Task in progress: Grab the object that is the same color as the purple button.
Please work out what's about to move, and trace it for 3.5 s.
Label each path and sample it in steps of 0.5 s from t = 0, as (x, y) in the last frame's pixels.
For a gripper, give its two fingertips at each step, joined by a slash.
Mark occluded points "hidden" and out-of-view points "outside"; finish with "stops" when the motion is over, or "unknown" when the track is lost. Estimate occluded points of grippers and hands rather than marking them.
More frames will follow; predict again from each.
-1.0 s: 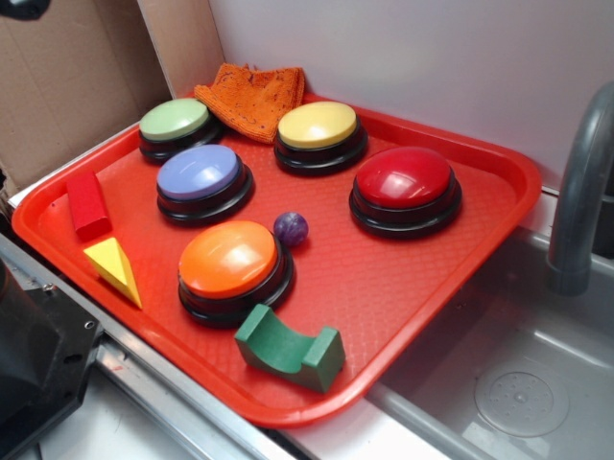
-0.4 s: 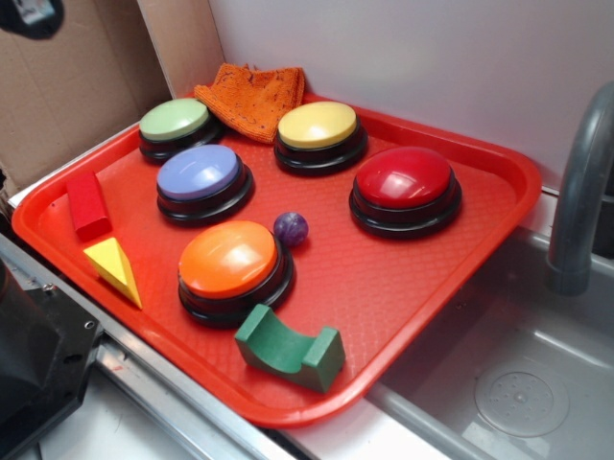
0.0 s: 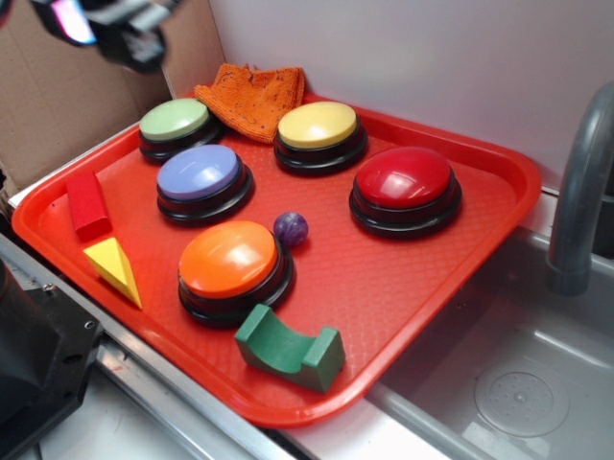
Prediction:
purple marbled ball: (291, 229) (291, 229) (291, 229) (290, 229) (290, 230) (282, 217) (244, 152) (186, 91)
robot's right gripper: (94, 48)/(145, 65) (184, 104)/(252, 124) (247, 163)/(310, 182) (269, 206)/(330, 228) (274, 224)/(325, 243) (277, 231)/(315, 246) (241, 155)/(272, 170) (173, 80)/(202, 91)

